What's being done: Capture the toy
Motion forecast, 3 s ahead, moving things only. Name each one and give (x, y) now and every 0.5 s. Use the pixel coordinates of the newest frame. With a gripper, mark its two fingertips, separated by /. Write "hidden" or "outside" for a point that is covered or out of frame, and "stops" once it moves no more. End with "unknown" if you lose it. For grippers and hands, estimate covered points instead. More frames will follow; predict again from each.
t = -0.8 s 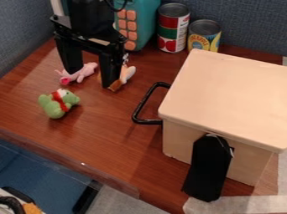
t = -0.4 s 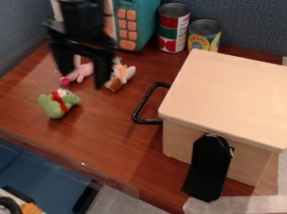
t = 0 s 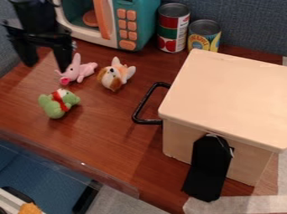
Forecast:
brown and white plush dog: (116, 75) (116, 75) (115, 76) (108, 68) (71, 76) (27, 89) (1, 97)
black robot gripper: (30, 66)/(63, 72) (77, 70)/(104, 76) (94, 75)/(119, 82) (93, 68)/(113, 77) (61, 74)/(76, 81) (23, 85)/(32, 90) (0, 92)/(6, 95)

